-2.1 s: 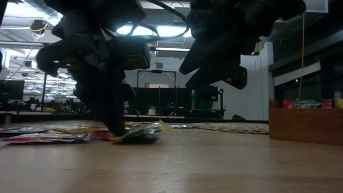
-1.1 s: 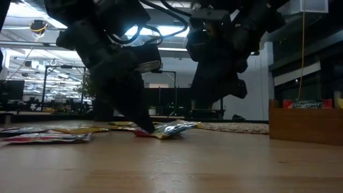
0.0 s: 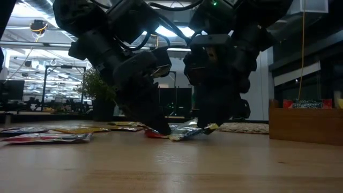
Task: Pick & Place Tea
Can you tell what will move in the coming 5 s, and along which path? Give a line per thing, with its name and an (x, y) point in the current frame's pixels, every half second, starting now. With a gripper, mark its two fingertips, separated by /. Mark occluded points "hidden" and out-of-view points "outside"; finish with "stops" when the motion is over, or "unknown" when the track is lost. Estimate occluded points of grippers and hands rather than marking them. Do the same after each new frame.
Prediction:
yellow-green tea packet: (191, 129) (185, 121) (173, 93) (158, 55) (151, 65) (143, 38) (134, 3) hidden hidden hidden hidden
red tea packet: (162, 133) (152, 133) (148, 132) stops
robot's left gripper: (161, 145)/(161, 145) (151, 130)/(151, 130) (153, 67)/(151, 60) (155, 53)/(153, 44) (152, 54)/(152, 54) (133, 40)/(132, 39) (130, 2)/(129, 1) outside outside outside outside
robot's right gripper: (201, 130)/(205, 135) (205, 130)/(205, 130) (192, 88)/(193, 88) (175, 54)/(175, 54) (175, 56)/(176, 56) (199, 29)/(201, 32) (192, 12)/(196, 17) outside outside outside outside

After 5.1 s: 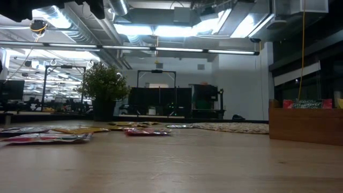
yellow-green tea packet: hidden hidden hidden hidden (258, 23) (301, 18) hidden hidden (341, 96) (341, 99) (340, 102)
robot's right gripper: outside outside outside outside (255, 11)/(255, 11) outside outside outside outside outside outside

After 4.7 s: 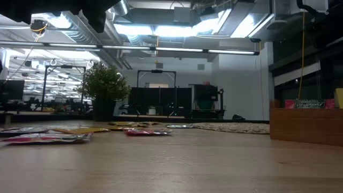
robot's left gripper: outside outside outside outside (122, 45)/(120, 38) (129, 86)/(126, 86) (123, 115)/(119, 117) (120, 117)/(120, 117) (115, 117)/(115, 117) (131, 117)/(131, 117) (128, 139)/(128, 139)
robot's right gripper: outside outside outside outside outside (168, 28)/(171, 41) (168, 31)/(172, 45) (169, 31)/(173, 46) (170, 34)/(174, 48) (170, 34)/(174, 48) (172, 38)/(176, 52)

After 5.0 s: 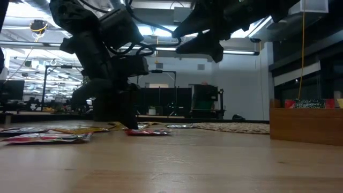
red tea packet: (148, 132) (148, 132) (148, 132) (150, 130) (155, 128) (162, 130) (169, 126) (172, 126) (178, 119) (224, 96) (269, 73)
robot's left gripper: (128, 139)/(128, 139) (123, 131)/(123, 131) (129, 108)/(129, 108) (126, 142)/(126, 142) (136, 134)/(136, 134) (143, 129)/(143, 129) (145, 140)/(145, 140) (145, 143)/(145, 143) (145, 140)/(145, 140) (127, 112)/(127, 112) (128, 103)/(127, 103)
robot's right gripper: (172, 38)/(176, 52) (171, 67)/(177, 81) (168, 57)/(174, 73) (168, 38)/(173, 57) (177, 71)/(187, 88) (180, 97)/(191, 110) (184, 107)/(195, 118) (182, 116)/(190, 124) (184, 118)/(184, 118) (202, 83)/(203, 84) (279, 39)/(279, 39)

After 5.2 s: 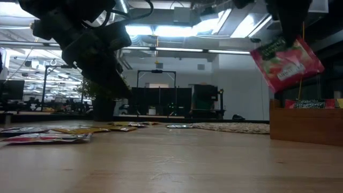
red tea packet: (287, 63) (300, 80) (301, 99) (303, 117) stops
red tea packet: (47, 138) (47, 138) (47, 138) (47, 138) (47, 138) (47, 138) (47, 138) (47, 138) (55, 137) (68, 135) (84, 134)
robot's left gripper: (132, 99)/(132, 98) (134, 97)/(133, 96) (136, 95)/(135, 95) (136, 95)/(135, 95) (107, 109)/(106, 108) (79, 102)/(79, 102) (66, 98)/(66, 98) (57, 96)/(57, 96) (39, 96)/(39, 96) (35, 150)/(35, 150) (58, 150)/(58, 150)
robot's right gripper: (293, 45)/(293, 45) (305, 73)/(305, 73) (305, 86)/(306, 86) (300, 86)/(306, 86) (232, 64)/(240, 71) (190, 46)/(197, 57) (171, 33)/(178, 47) (155, 8)/(161, 26) (128, 5)/(136, 27) outside/(137, 19) (150, 46)/(162, 68)

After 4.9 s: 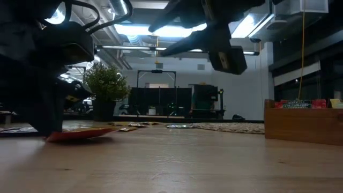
red tea packet: (81, 134) (96, 133) (106, 133) (115, 133) (132, 135) (135, 134) (139, 133) (141, 127) (151, 116) (205, 104) (258, 91)
robot's left gripper: (51, 152)/(50, 152) (74, 142)/(74, 142) (87, 138)/(87, 138) (97, 136)/(97, 136) (109, 134)/(109, 134) (114, 149)/(114, 149) (123, 144)/(123, 144) (115, 142)/(115, 142) (97, 97)/(94, 96) (104, 91)/(101, 90) (115, 81)/(113, 81)
robot's right gripper: (151, 36)/(162, 58) (148, 97)/(160, 112) (146, 104)/(158, 117) (149, 115)/(160, 126) (154, 120)/(165, 130) (158, 122)/(170, 132) (161, 124)/(168, 130) (161, 125)/(162, 125) (146, 82)/(146, 82) (200, 23)/(200, 23) (295, 38)/(295, 38)

